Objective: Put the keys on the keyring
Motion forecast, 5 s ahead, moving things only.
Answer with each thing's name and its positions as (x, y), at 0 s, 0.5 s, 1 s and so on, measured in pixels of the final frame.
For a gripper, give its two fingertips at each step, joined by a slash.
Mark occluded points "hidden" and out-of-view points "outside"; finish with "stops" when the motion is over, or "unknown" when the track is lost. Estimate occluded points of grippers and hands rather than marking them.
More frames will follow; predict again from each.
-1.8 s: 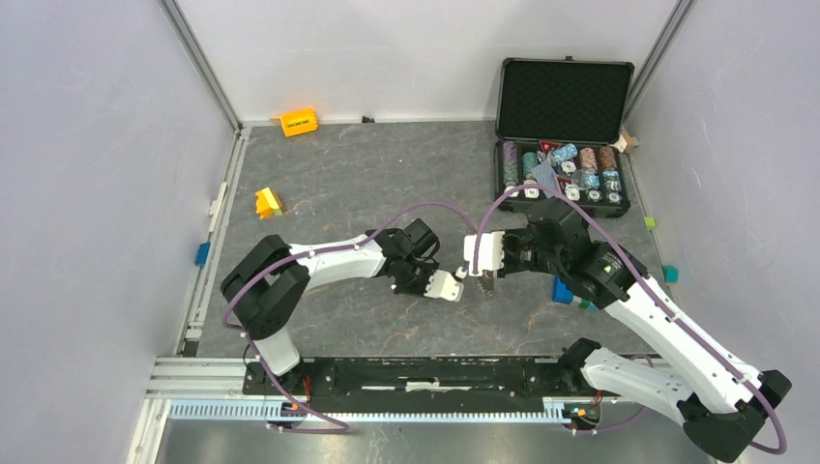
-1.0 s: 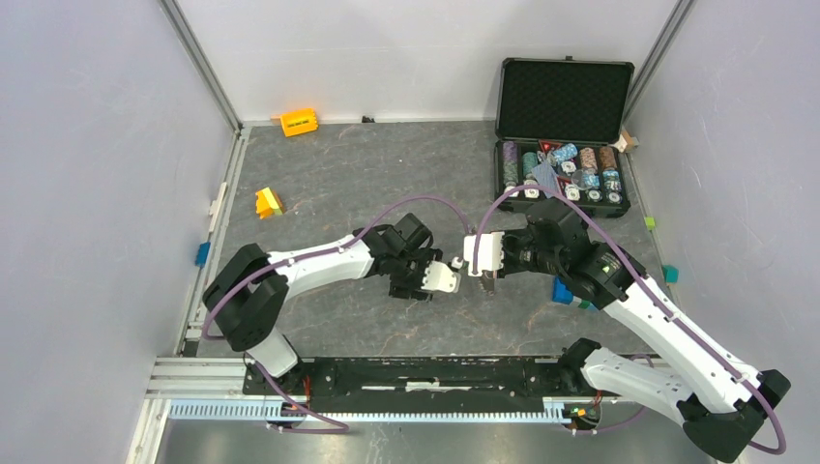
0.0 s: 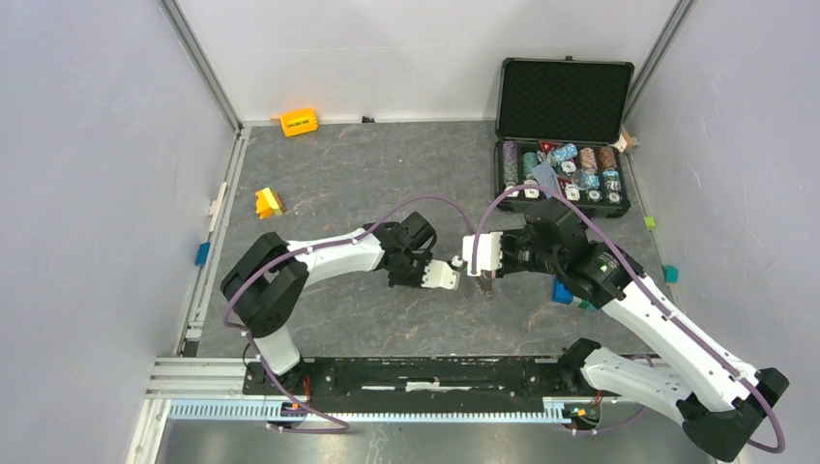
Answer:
large metal keyring: (484, 282) (480, 282) (460, 285) (449, 286) (438, 289) (429, 292) (428, 295) (427, 299) stops
green-headed key: hidden (463, 268) hidden (445, 273) (434, 274) (425, 276) (423, 278) (421, 281) stops
robot's left gripper: (411, 282)/(411, 282) (412, 266)/(412, 266) (412, 257)/(412, 257) (413, 256)/(413, 256) (420, 251)/(420, 251) (417, 264)/(417, 264) (415, 269)/(415, 269) (412, 277)/(412, 277) (412, 279)/(412, 279) stops
robot's right gripper: (487, 242)/(487, 242) (482, 246)/(482, 246) (461, 254)/(461, 254) (449, 258)/(449, 258) (434, 262)/(434, 262) (428, 264)/(428, 264) (424, 273)/(424, 273) (424, 276)/(424, 276) (422, 280)/(422, 280) stops

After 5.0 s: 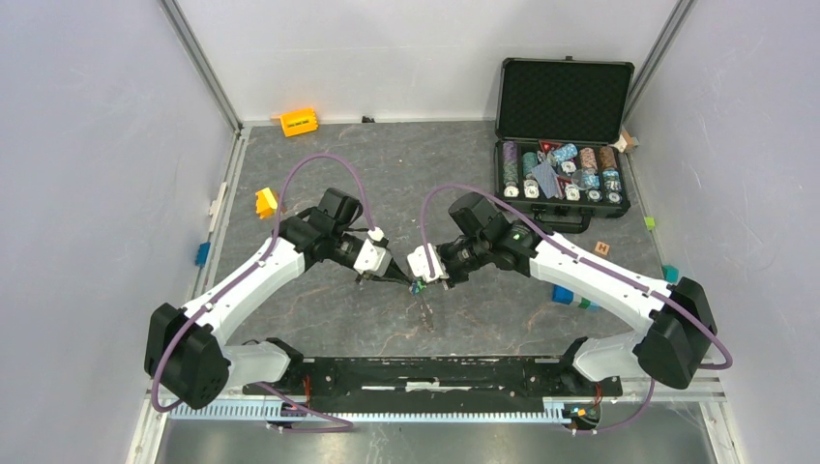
large metal keyring: (424, 305) (424, 305) (424, 305) (424, 302) (424, 297) (424, 296) (422, 296) (414, 296) stops
blue-headed key: (413, 288) (413, 288) (413, 287) (413, 287) (412, 286) (412, 286) (412, 283) (414, 276) stops
robot's left gripper: (412, 284)/(412, 284) (411, 288)/(411, 288) (412, 289)/(412, 289) (411, 289)/(411, 289) (412, 288)/(412, 288) (412, 284)/(411, 286) (413, 274)/(409, 285) (415, 265)/(412, 276) (412, 263)/(409, 274) (413, 265)/(412, 270) (414, 264)/(414, 264)
robot's right gripper: (421, 283)/(421, 283) (421, 283)/(421, 283) (420, 282)/(420, 282) (422, 278)/(422, 278) (420, 275)/(420, 275) (419, 277)/(419, 277) (419, 276)/(419, 276) (417, 272)/(417, 272) (417, 267)/(417, 267) stops

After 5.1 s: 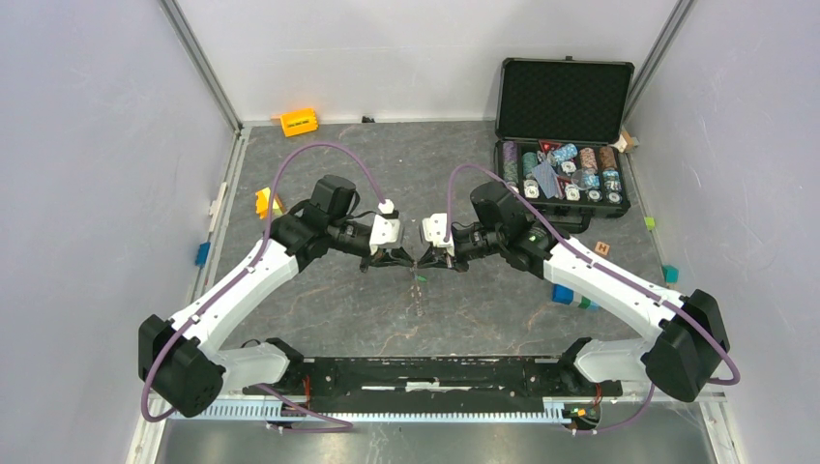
large metal keyring: (415, 290) (417, 284) (420, 280) (420, 280) (418, 282) (418, 284) (418, 286) (419, 280) (415, 276) (417, 273) (424, 265)
blue-headed key: (414, 270) (415, 268) (415, 267) (414, 267) (412, 268) (414, 268) (414, 269) (413, 263) (411, 261) (411, 260) (413, 251)
robot's left gripper: (414, 264)/(414, 264) (416, 258)/(416, 258) (416, 257)/(416, 257) (415, 258)/(415, 258) (413, 259)/(413, 259) (414, 260)/(414, 260) (416, 262)/(416, 262) (416, 246)/(417, 255) (409, 233)/(411, 250) (410, 247)/(410, 254) (414, 250)/(414, 250)
robot's right gripper: (417, 265)/(417, 265) (417, 260)/(417, 259) (417, 259)/(416, 254) (418, 258)/(418, 253) (417, 259)/(416, 255) (416, 263)/(415, 259) (415, 263)/(415, 263) (416, 256)/(416, 256) (415, 247)/(415, 247) (414, 242)/(414, 242) (414, 239)/(414, 239)

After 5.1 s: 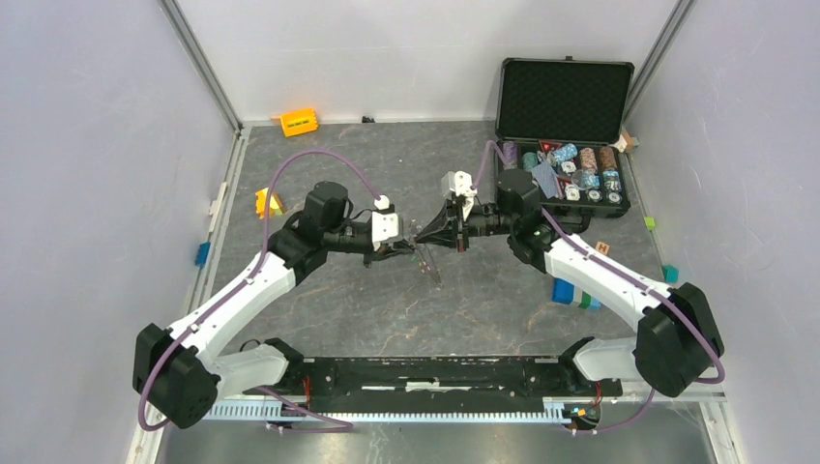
large metal keyring: (427, 263) (425, 269) (414, 273) stops
green-headed key: (422, 267) (416, 269) (405, 255) (417, 264) (423, 268) (421, 269) (416, 268) (414, 267) stops

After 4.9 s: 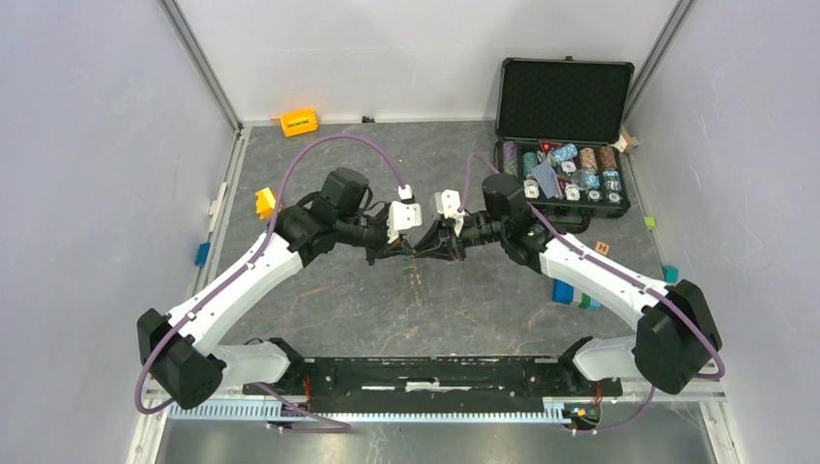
large metal keyring: (416, 279) (417, 275) (417, 271) (418, 267) (426, 263) (422, 266) (427, 266) (421, 267) stops
blue-headed key: (411, 263) (412, 261) (413, 259) (414, 256) stops
green-headed key: (407, 268) (410, 267) (412, 265) (415, 264) (423, 263) (422, 264) (429, 257) (427, 259) (413, 266) (413, 265) (420, 266)
robot's left gripper: (413, 252)/(413, 252) (412, 252)/(412, 252) (405, 231)/(408, 255) (416, 243)/(415, 256) (419, 246)/(419, 248) (428, 239)/(428, 251) (414, 232)/(415, 258) (419, 238)/(419, 246) (420, 241)/(420, 241) stops
robot's right gripper: (413, 254)/(413, 250) (413, 251)/(413, 251) (416, 246)/(416, 246) (416, 237)/(416, 237) (417, 236)/(417, 236) (418, 237)/(418, 237) stops

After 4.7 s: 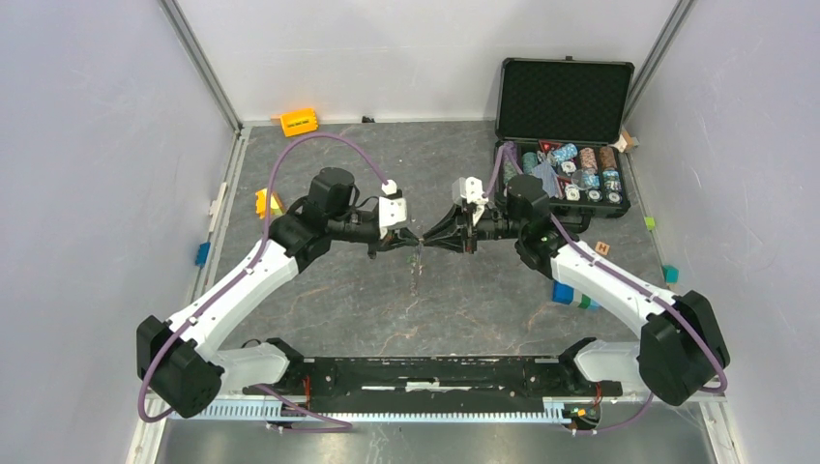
green-headed key: (415, 263) (424, 269) (422, 270) (419, 270) (424, 270) (428, 268) (421, 261) (429, 255) (434, 258) stops
robot's left gripper: (419, 242)/(419, 242) (418, 247)/(418, 247) (418, 247)/(418, 247) (417, 248)/(417, 248) (415, 236)/(417, 256) (415, 242)/(415, 256) (420, 242)/(420, 242) (424, 245)/(424, 245) (425, 245)/(425, 250) (424, 241)/(425, 259) (418, 222)/(419, 242)

